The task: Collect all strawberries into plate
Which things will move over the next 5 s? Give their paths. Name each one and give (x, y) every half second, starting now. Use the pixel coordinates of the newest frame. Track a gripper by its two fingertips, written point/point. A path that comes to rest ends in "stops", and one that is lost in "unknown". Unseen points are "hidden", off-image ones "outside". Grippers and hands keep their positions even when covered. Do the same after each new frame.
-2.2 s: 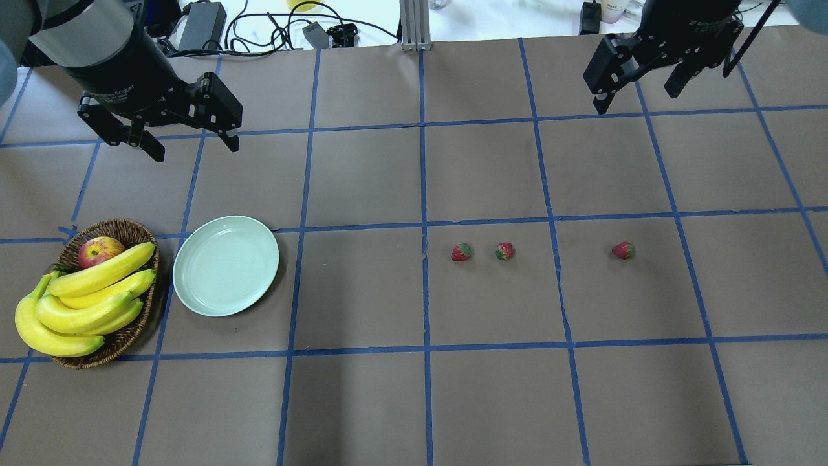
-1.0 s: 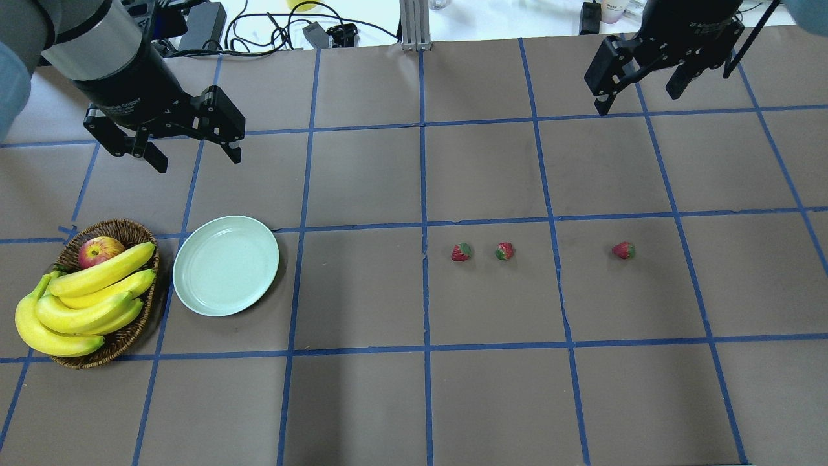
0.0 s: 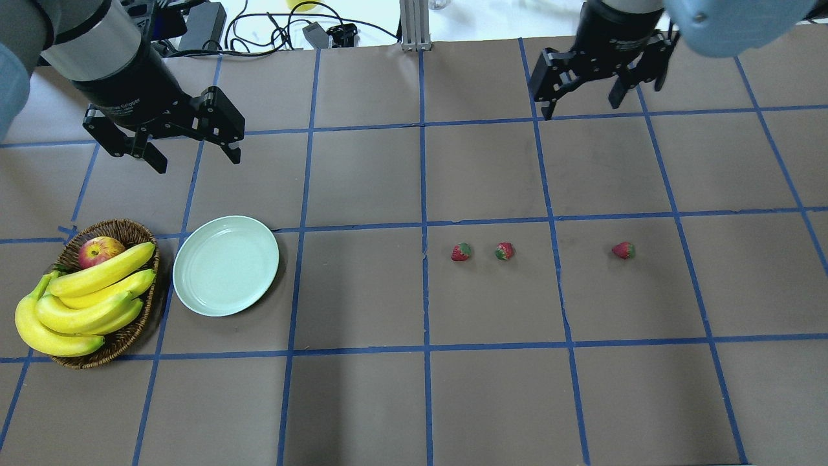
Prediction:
red strawberry: (461, 252) (461, 252) (461, 252) (459, 250) (451, 242) (400, 247) (354, 261) (353, 269) stops
robot's right gripper: (505, 124)/(564, 117) (446, 193)/(497, 192) (439, 249)/(485, 252) (445, 258)/(474, 260) (447, 249)/(463, 251) (392, 253)/(408, 256) (349, 268)/(365, 270) (340, 261)/(378, 266) (404, 213)/(453, 218) (488, 215)/(535, 217) (484, 246)/(525, 250)

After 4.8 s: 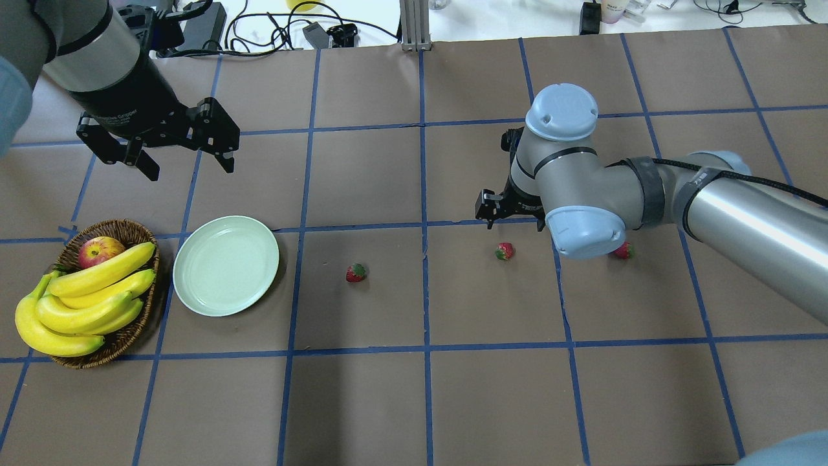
red strawberry: (505, 251) (505, 251) (475, 243) (418, 251) (376, 257) stops
robot's left gripper: (161, 176)/(229, 167) (163, 179)/(231, 171) (165, 180)/(232, 171) (165, 178)/(232, 170) (166, 182)/(232, 173) (160, 192)/(225, 182) (163, 195)/(227, 185) (165, 197)/(228, 186) (166, 197)/(229, 187) (166, 192)/(228, 182) (158, 181)/(223, 170)
robot's right gripper: (491, 237)/(533, 240) (485, 251)/(516, 254) (474, 245)/(490, 248) (397, 255)/(413, 259) (368, 258)/(385, 263) (378, 241)/(424, 248) (480, 213)/(528, 215) (575, 218)/(624, 215) (600, 246)/(644, 243) (611, 253)/(630, 252) (590, 246)/(608, 246)

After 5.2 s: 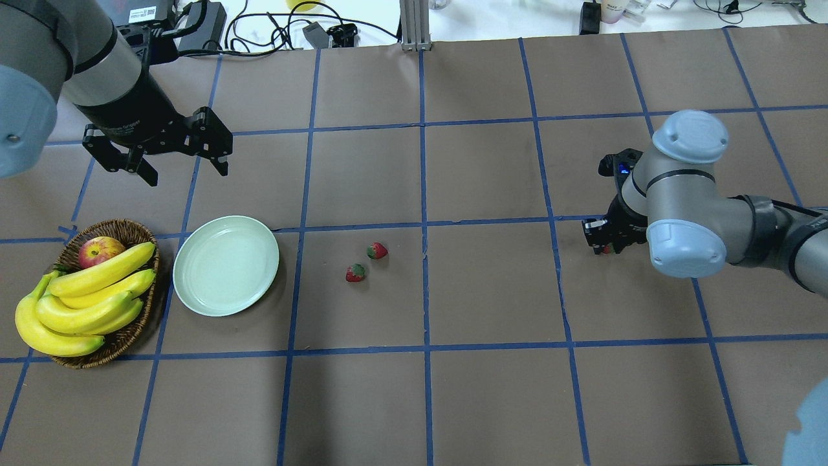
red strawberry: (605, 246) (493, 259) (387, 271) (378, 278) (373, 280) stops
robot's left gripper: (156, 176)/(221, 166) (151, 171)/(218, 160) (149, 174)/(216, 163) (147, 179)/(215, 168) (144, 185)/(213, 173) (140, 184)/(210, 173) (161, 190)/(227, 177) (182, 202)/(243, 194) (225, 215)/(280, 210) (266, 226)/(315, 223) (319, 220)/(364, 221)
robot's right gripper: (543, 238)/(560, 240) (427, 248)/(444, 253) (379, 269)/(395, 275) (362, 253)/(401, 266) (388, 202)/(438, 211) (492, 135)/(550, 142) (578, 105)/(644, 108) (557, 115)/(628, 114) (544, 118)/(615, 116) (545, 108)/(615, 106) (544, 106)/(614, 105)

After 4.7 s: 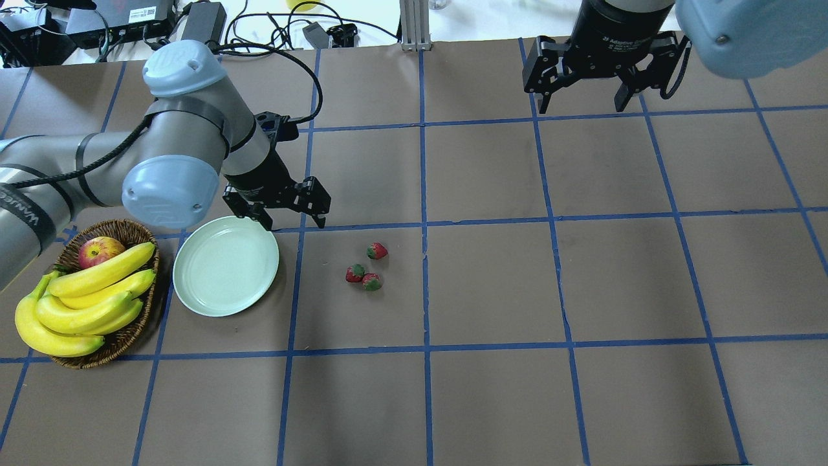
red strawberry: (376, 251) (376, 251) (376, 251) (376, 251) (376, 251) (374, 250) (325, 226) (275, 203) (198, 240) (189, 256) (205, 258)
robot's left gripper: (283, 225)/(331, 223) (332, 217)/(376, 219) (351, 223)/(393, 226) (353, 241)/(394, 244) (356, 244)/(394, 247) (366, 243)/(386, 246) (360, 216)/(375, 218) (265, 196)/(280, 199) (195, 237)/(210, 237) (186, 258)/(201, 256) (194, 247)/(226, 241)

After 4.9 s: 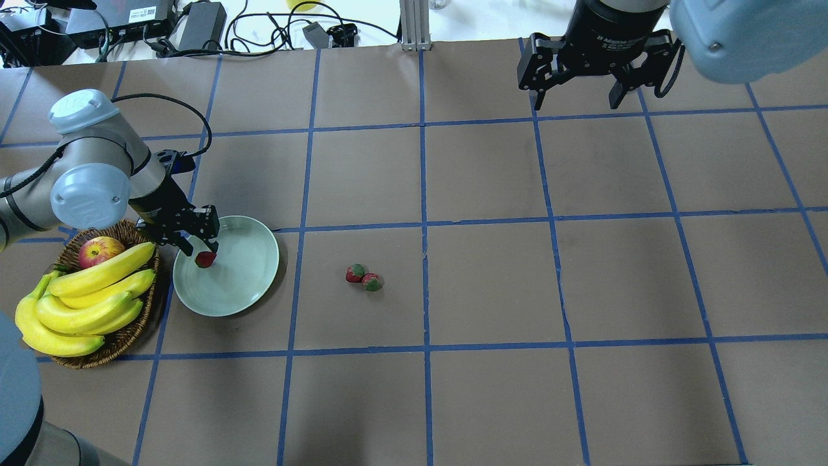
red strawberry: (356, 273) (356, 273) (356, 273) (356, 273) (356, 273) (356, 273) (356, 273) (356, 266) (344, 232) (294, 212) (261, 225)
robot's left gripper: (195, 249)/(223, 243) (213, 231)/(258, 222) (287, 237)/(334, 228) (322, 259)/(367, 244) (331, 270)/(374, 252) (332, 278)/(375, 261) (337, 281)/(374, 264) (349, 274)/(367, 266) (336, 237)/(354, 229) (282, 208)/(299, 200) (230, 231)/(248, 225)

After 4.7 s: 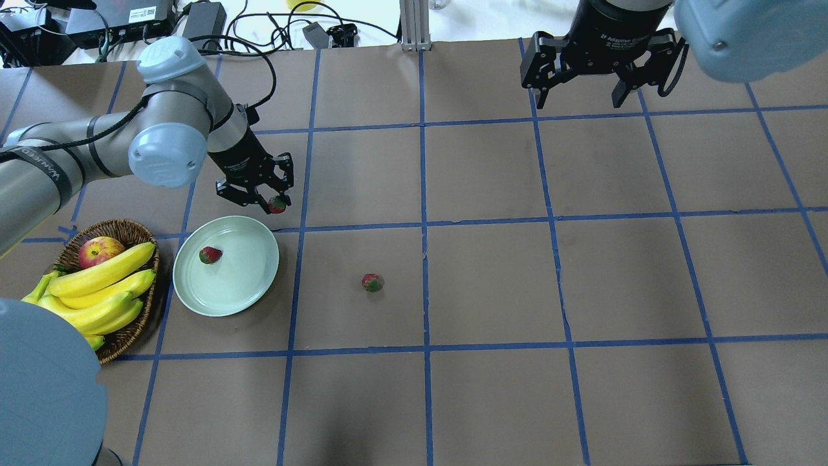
red strawberry: (277, 205) (252, 236) (228, 268) (209, 291) stops
red strawberry: (371, 281) (371, 281) (371, 281) (371, 281) (371, 281) (371, 281) (371, 281) (372, 281) (368, 267) (339, 237) (287, 246)
robot's left gripper: (265, 212)/(282, 204) (217, 245)/(236, 238) (199, 263)/(241, 247) (255, 244)/(298, 221) (332, 252)/(373, 227) (346, 274)/(385, 249) (349, 282)/(388, 259) (360, 290)/(394, 271) (372, 284)/(386, 276) (332, 234)/(347, 227) (262, 230)/(278, 225)
robot's right gripper: (542, 102)/(613, 101) (542, 103)/(613, 102) (543, 104)/(614, 103) (542, 107)/(612, 105) (542, 113)/(612, 111) (540, 113)/(609, 112) stops

